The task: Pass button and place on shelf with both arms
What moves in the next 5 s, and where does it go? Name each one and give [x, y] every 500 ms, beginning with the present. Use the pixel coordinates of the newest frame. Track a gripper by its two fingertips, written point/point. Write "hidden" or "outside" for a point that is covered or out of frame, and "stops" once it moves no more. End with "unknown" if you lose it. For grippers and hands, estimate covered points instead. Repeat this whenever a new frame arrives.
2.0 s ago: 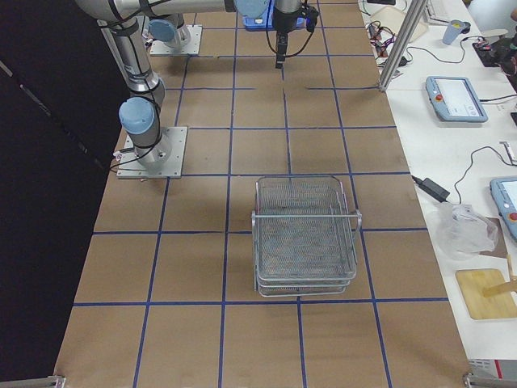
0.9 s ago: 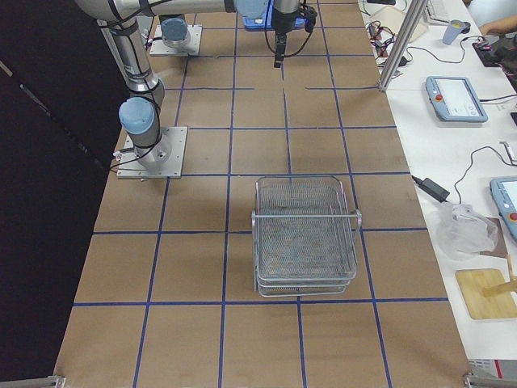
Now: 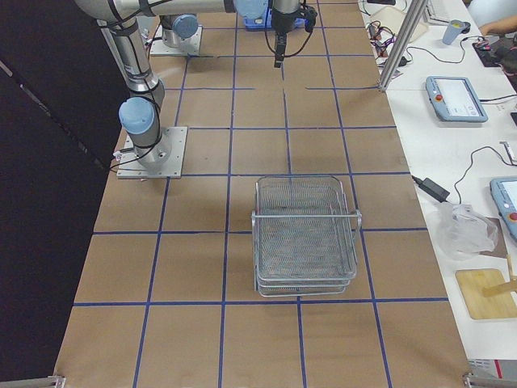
red and blue push button: hidden hidden hidden hidden hidden hidden [301, 24] [298, 24] [295, 23] [293, 20] [291, 15]
left black gripper: [277, 67]/[279, 61] [277, 69]/[279, 63] [277, 69]/[279, 63] [278, 69]/[279, 63] [278, 69]/[280, 63] [280, 70]/[281, 64] [279, 65]/[281, 60] [273, 48]/[283, 45] [268, 32]/[284, 30] [264, 20]/[284, 20] [263, 15]/[282, 15]
right black gripper: outside outside outside outside outside outside [301, 25]/[301, 18] [298, 24]/[298, 18] [296, 24]/[296, 17] [294, 21]/[294, 15] [292, 16]/[292, 11]

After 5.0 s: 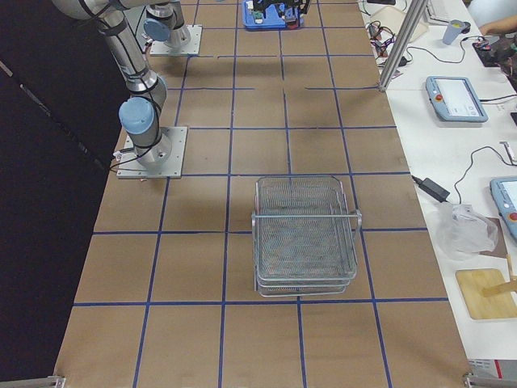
red and blue push button: [291, 15] [282, 13] [279, 11] [280, 21] [280, 31] [283, 50] [299, 126] [303, 166] [304, 192] stops
left black gripper: [263, 15]/[282, 15] [268, 12]/[289, 13] [272, 9]/[286, 9] [273, 18]/[287, 18] [273, 26]/[287, 26] [276, 45]/[290, 45] [292, 119]/[305, 122] [297, 159]/[310, 162] [297, 184]/[312, 188] [292, 153]/[310, 164] [287, 112]/[306, 128]

